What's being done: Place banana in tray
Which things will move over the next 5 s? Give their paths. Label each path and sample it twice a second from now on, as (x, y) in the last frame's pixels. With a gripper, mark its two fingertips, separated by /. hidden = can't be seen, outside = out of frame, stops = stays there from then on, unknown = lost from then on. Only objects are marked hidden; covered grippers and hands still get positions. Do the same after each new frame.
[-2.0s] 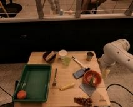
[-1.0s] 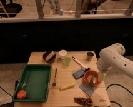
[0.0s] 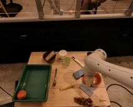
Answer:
yellow banana: (67, 87) (67, 87) (67, 87) (67, 87) (67, 87) (67, 87) (67, 87) (67, 87) (66, 85) (64, 84) (60, 82)
robot's right gripper: (87, 86)/(84, 70) (82, 88)/(78, 73) (79, 90)/(74, 75) (77, 92)/(72, 78) (76, 93)/(71, 79) (75, 94)/(71, 80) (74, 93)/(71, 81) (74, 90)/(72, 85) (73, 86)/(73, 85) (70, 83)/(70, 82) (66, 81)/(66, 80)

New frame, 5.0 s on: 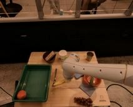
yellow banana: (60, 82) (57, 81) (55, 81) (54, 80) (52, 79) (51, 79) (50, 78) (49, 77) (48, 76) (47, 76) (46, 76)
robot's right gripper: (66, 81)/(66, 80) (62, 80)/(62, 79) (60, 78)/(60, 77) (55, 77)/(55, 76) (51, 77)/(51, 76) (48, 77)/(48, 76) (45, 78)/(45, 77) (42, 78)/(42, 77) (41, 80)/(40, 79) (40, 81)/(39, 80) (39, 82)/(39, 81)

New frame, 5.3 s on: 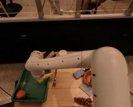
yellow banana: (46, 76) (46, 76) (46, 76) (46, 75) (46, 75) (47, 74) (47, 74) (47, 73) (47, 73) (46, 72) (46, 72)
robot's right gripper: (39, 82)/(38, 82) (39, 83)/(38, 82) (39, 83)/(38, 82) (39, 83)/(39, 82) (40, 83)/(39, 82) (40, 82)/(39, 82) (40, 82)/(40, 82) (41, 82)/(40, 81) (41, 81)/(40, 81) stops

